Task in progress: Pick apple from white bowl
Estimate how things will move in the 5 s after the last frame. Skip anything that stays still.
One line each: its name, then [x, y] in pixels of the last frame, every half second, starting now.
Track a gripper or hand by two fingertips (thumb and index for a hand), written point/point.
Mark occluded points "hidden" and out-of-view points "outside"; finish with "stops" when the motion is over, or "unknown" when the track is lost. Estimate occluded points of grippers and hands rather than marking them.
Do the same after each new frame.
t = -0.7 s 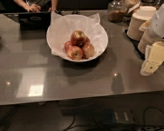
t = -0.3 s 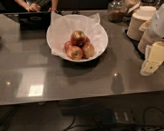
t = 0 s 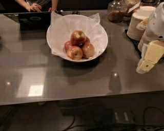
robot gripper: [139, 71]/[137, 27] [124, 62]/[126, 21] [113, 58]/[116, 19] [106, 56]/[108, 18] [99, 54]/[104, 18] [93, 53]/[99, 20] [87, 53]/[93, 22] [84, 50]/[88, 25] [83, 49]/[86, 25] [81, 47]/[85, 25] [77, 46]/[80, 24]
human hand on the right: [49, 11]/[52, 12] [49, 11]/[52, 12] [50, 7]/[51, 8] [51, 2]/[50, 4] outside outside outside outside outside outside outside

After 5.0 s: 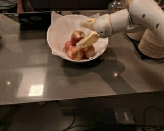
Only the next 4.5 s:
red apple: [78, 38] [78, 38] [78, 38] [78, 38] [77, 38] [78, 38] [78, 37] [77, 35] [78, 28] [83, 24]
robot gripper: [77, 46]/[80, 24] [76, 46]/[79, 25] [75, 47]/[77, 26] [73, 46]/[76, 28] [72, 44]/[75, 30] [72, 42]/[75, 30] [72, 42]/[75, 30] [71, 40]/[74, 27] [72, 33]/[75, 19] [77, 30]/[77, 14]

